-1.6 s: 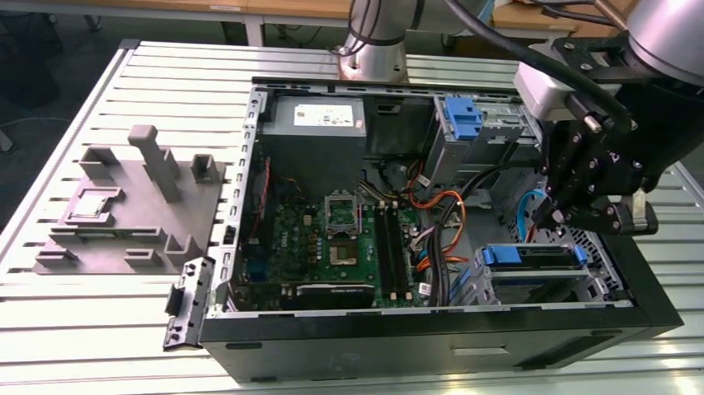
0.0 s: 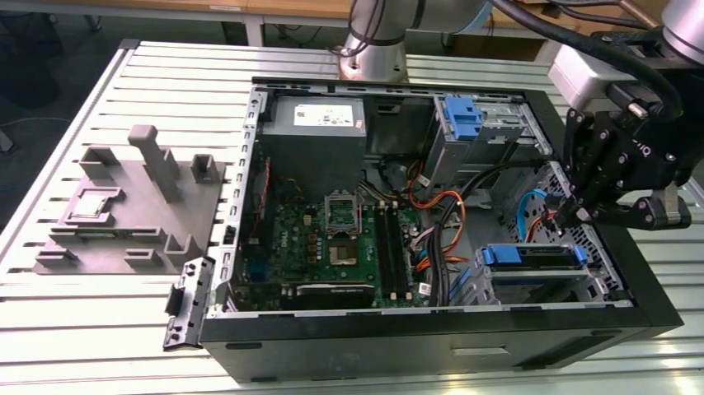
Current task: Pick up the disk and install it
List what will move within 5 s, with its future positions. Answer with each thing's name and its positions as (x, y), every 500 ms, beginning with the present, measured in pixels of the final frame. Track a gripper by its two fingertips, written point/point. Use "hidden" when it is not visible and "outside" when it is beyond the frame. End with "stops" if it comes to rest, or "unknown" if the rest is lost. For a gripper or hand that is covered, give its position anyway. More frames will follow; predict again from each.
gripper: (566, 222)/(567, 222) (567, 222)/(567, 222) (567, 222)/(567, 222) (569, 221)/(569, 222) (579, 220)/(579, 221) (583, 220)/(583, 220) (583, 220)/(583, 220) (584, 219)/(585, 219) (586, 216)/(587, 216) stops

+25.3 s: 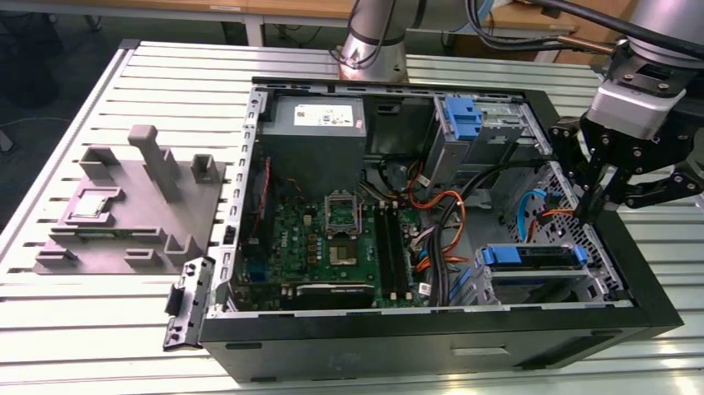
gripper: (584, 215)/(590, 218) (583, 216)/(590, 219) (582, 217)/(588, 221) (580, 219)/(586, 223) (578, 220)/(583, 224) (576, 221)/(581, 225) (573, 222)/(578, 226) (570, 222)/(574, 227) (567, 223)/(571, 228) (566, 225)/(569, 230) (566, 230)/(569, 235)

